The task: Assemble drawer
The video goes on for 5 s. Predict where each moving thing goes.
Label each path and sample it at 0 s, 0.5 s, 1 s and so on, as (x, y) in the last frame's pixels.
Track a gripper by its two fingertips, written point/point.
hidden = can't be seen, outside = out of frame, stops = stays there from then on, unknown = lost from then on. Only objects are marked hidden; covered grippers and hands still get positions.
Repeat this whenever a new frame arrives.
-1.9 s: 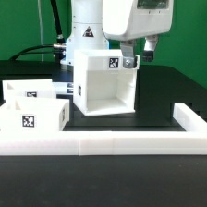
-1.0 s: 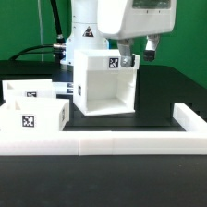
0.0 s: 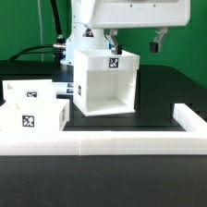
white drawer cabinet: (104, 82) (104, 82) (104, 82) (105, 82) (105, 82) (105, 82) (113, 88) (124, 96) (133, 100) (134, 98) (139, 97)
gripper: (120, 52)/(151, 50) (118, 46)/(147, 45) (114, 53)/(142, 52) (115, 62)/(140, 60) (127, 61)/(128, 61) (127, 61)/(128, 61) (136, 66)/(138, 66) (150, 72)/(152, 72) (163, 76)/(165, 76) (165, 74)/(167, 74) (173, 74)/(175, 74)

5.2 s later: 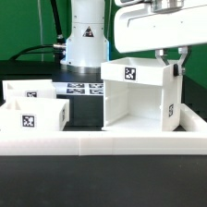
white drawer cabinet: (142, 96) (147, 96) (153, 97) (164, 98) (167, 100) (166, 102) stops
gripper: (174, 75)/(176, 75) (175, 73)/(178, 73) (174, 73)/(176, 72) (181, 75)/(182, 75) (183, 81)/(185, 81) (175, 76)/(191, 75) (155, 47)/(186, 38) (145, 46)/(180, 37) (122, 47)/(163, 42) (82, 53)/(122, 49) (56, 66)/(95, 62)

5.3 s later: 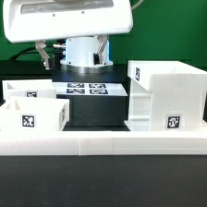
white drawer tray with knob: (34, 116) (34, 116) (34, 116) (34, 116) (34, 116) (33, 116) (34, 114) (38, 106) (52, 111) (60, 113) (81, 115)
gripper: (54, 68)/(93, 64) (35, 93)/(72, 93) (34, 97)/(71, 97) (38, 116)/(74, 117) (47, 120)/(75, 121) (60, 120)/(62, 120) (61, 119)/(63, 119) (62, 110)/(64, 110) (67, 111)/(69, 110) (68, 111)/(70, 110) (77, 111)/(77, 110)

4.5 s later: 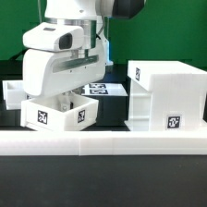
white drawer tray with knob: (60, 113) (81, 115) (81, 115) (78, 115) (85, 116) (97, 118) (107, 120) (112, 120) (114, 120) (107, 120) (109, 122)
gripper: (68, 111)/(70, 110) (77, 111)/(77, 110) (72, 111)/(72, 110) (65, 111)/(65, 110) (75, 113)/(75, 112) (81, 115)/(81, 114) (95, 116)/(95, 116) (98, 118)/(98, 117) (99, 118)/(99, 117) (91, 118)/(91, 118) (92, 119)/(91, 119)

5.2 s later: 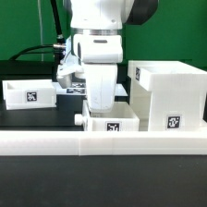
white drawer tray with knob: (110, 122) (112, 120) (114, 119) (117, 121) (119, 122) (120, 122) (123, 121) (127, 121) (128, 122) stops
gripper: (95, 119)/(95, 119) (91, 117)/(91, 116) (100, 117)/(100, 116) (101, 118)/(101, 118) (103, 118)/(103, 118) (104, 118)/(103, 117) (105, 118)/(105, 117) (110, 118)/(110, 117) (111, 119)/(110, 116) (114, 116)/(109, 104) (103, 98)/(100, 87)

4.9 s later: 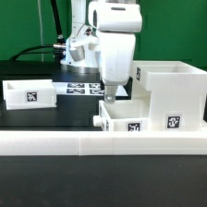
white drawer tray with knob: (128, 122) (128, 122) (128, 122) (128, 122) (128, 122) (128, 122) (128, 122) (130, 122) (140, 122) (154, 122) (162, 122)
gripper: (108, 101)/(104, 90) (97, 98)/(94, 87) (74, 111)/(72, 98) (76, 118)/(73, 104) (78, 123)/(75, 107) (85, 125)/(81, 110) (90, 127)/(86, 115) (102, 128)/(99, 115) (105, 128)/(102, 115) (127, 131)/(119, 118) (135, 131)/(127, 118)

